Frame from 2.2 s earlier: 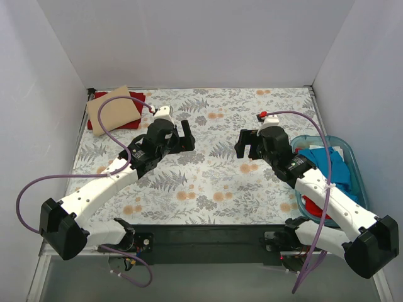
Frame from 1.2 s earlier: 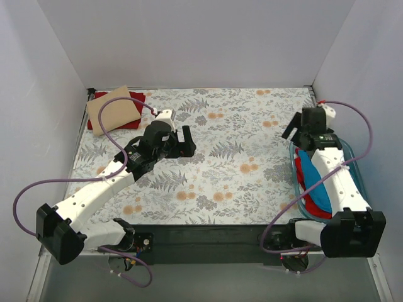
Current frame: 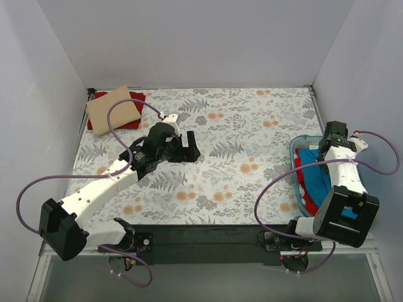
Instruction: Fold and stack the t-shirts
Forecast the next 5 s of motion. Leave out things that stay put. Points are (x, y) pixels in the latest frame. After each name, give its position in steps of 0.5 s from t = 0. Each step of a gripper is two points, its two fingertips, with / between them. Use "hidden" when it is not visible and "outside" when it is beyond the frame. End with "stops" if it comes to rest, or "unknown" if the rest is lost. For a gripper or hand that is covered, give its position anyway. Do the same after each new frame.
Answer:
teal t-shirt: (326, 178) (298, 154) (236, 129) (200, 151) (199, 155) (198, 152) (198, 152) (198, 152) (201, 152) (209, 153) (216, 157)
robot's left gripper: (179, 153)/(200, 153) (178, 151)/(199, 150) (154, 146)/(174, 137) (151, 155)/(168, 144) (148, 167)/(160, 153) (135, 166)/(145, 150) (135, 167)/(145, 151) (136, 169)/(146, 153) (138, 172)/(147, 157) (138, 170)/(143, 161) (155, 166)/(164, 157)
robot's right gripper: (328, 171)/(328, 171) (306, 113)/(306, 113) (220, 80)/(220, 80) (247, 146)/(257, 148) (206, 170)/(212, 168) (181, 185)/(184, 183) (187, 183)/(191, 181) (187, 181)/(192, 179) (193, 178)/(193, 178) (232, 129)/(232, 129) (245, 126)/(245, 126)

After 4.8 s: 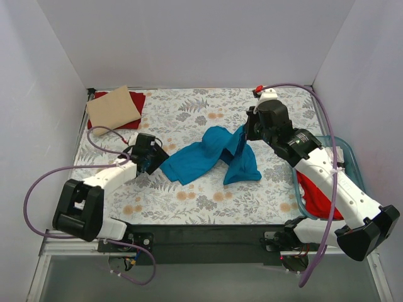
teal t-shirt: (216, 157) (215, 157) (215, 157) (215, 157) (215, 155) (215, 148) (214, 140) (208, 141) (203, 147) stops
robot's left gripper: (157, 166)/(166, 157) (166, 167)/(177, 162) (167, 162)/(176, 158) (168, 163)/(176, 160) (172, 160)/(173, 159) (153, 125)/(154, 124) (129, 105)/(131, 104) (140, 103)/(141, 102) (143, 124)/(154, 112) (169, 183)/(179, 177) (174, 188)/(185, 184)
robot's right gripper: (245, 126)/(245, 126) (242, 130)/(242, 130) (242, 133)/(242, 133) (242, 133)/(242, 133) (243, 134)/(243, 134) (256, 126)/(256, 126) (282, 99)/(282, 99) (272, 106)/(272, 106) (268, 130)/(268, 130) (266, 135)/(266, 135) (265, 137)/(265, 137)

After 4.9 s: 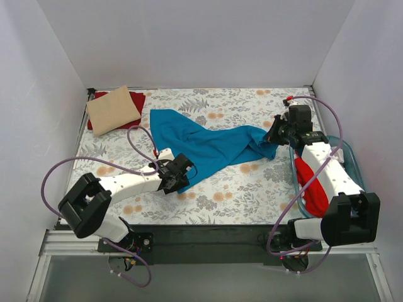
teal t-shirt: (203, 147) (203, 147) (219, 143) (196, 129) (214, 128) (201, 91) (198, 57) (208, 124) (206, 136) (204, 141) (204, 137)
robot's left gripper: (173, 188)/(184, 184) (180, 185)/(182, 185) (150, 137)/(152, 135) (101, 95)/(103, 93) (119, 57)/(120, 56) (132, 33)/(133, 31) (113, 56)/(114, 55) (137, 152)/(138, 150) (127, 163)/(128, 162) (129, 178)/(129, 177) (130, 165)/(131, 163)
robot's right gripper: (265, 137)/(265, 137) (264, 136)/(264, 136) (268, 125)/(268, 125) (299, 90)/(299, 90) (300, 45)/(300, 45) (266, 29)/(266, 29) (273, 62)/(273, 62) (257, 168)/(257, 168) (259, 183)/(259, 183) (262, 182)/(262, 182) (260, 157)/(260, 157)

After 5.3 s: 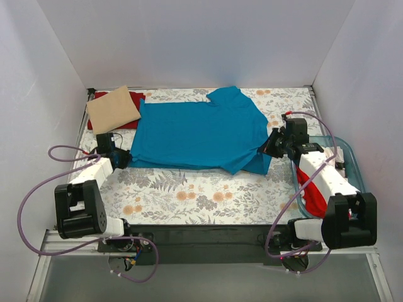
robot's left gripper: (130, 159)/(131, 157) (131, 155)/(132, 154) (132, 152)/(132, 150) (130, 151)/(130, 149) (129, 151)/(129, 148) (129, 149)/(130, 147) (129, 147)/(129, 145) (130, 145)/(130, 141) (133, 139)/(136, 134) (134, 144)/(137, 140) (134, 144)/(135, 143)
robot's right gripper: (259, 149)/(259, 149) (255, 137)/(255, 137) (254, 135)/(254, 135) (255, 134)/(255, 134) (258, 133)/(258, 133) (259, 132)/(259, 132) (260, 135)/(260, 135) (259, 136)/(259, 136) (257, 136)/(257, 136) stops

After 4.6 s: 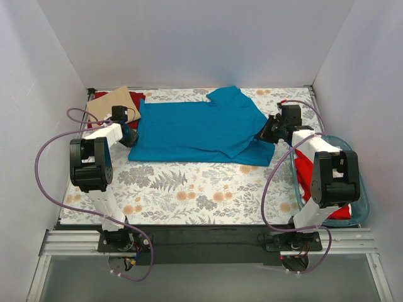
robot's right gripper: (256, 137)/(256, 137) (255, 138)/(255, 138) (255, 137)/(255, 137) (255, 137)/(255, 137) (254, 137)/(254, 137) (254, 138)/(254, 138) (254, 137)/(254, 137) (257, 136)/(257, 136) (258, 132)/(258, 132) (257, 130)/(257, 130) (256, 127)/(256, 127)

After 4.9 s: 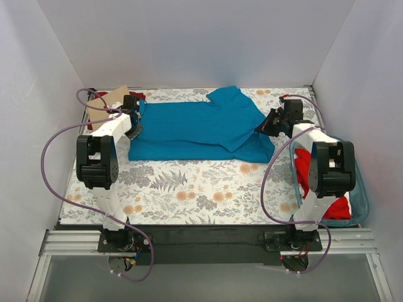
teal t-shirt: (203, 128) (203, 128) (203, 128) (203, 128) (203, 128) (203, 128) (203, 128) (203, 128) (203, 135) (203, 149) (203, 159)
robot's left gripper: (134, 137)/(135, 137) (135, 137)/(136, 136) (130, 138)/(139, 130) (131, 154)/(137, 146) (129, 161)/(133, 153) (132, 160)/(133, 156) (132, 158)/(133, 157) (132, 158)/(133, 157) (128, 162)/(128, 160) (120, 176)/(120, 175) (116, 180)/(122, 168)
robot's right gripper: (256, 130)/(256, 130) (256, 124)/(256, 124) (253, 122)/(257, 124) (260, 140)/(265, 143) (262, 152)/(267, 154) (262, 154)/(268, 158) (262, 156)/(270, 161) (264, 154)/(269, 156) (266, 153)/(266, 153) (270, 180)/(270, 180) (268, 185)/(272, 187)

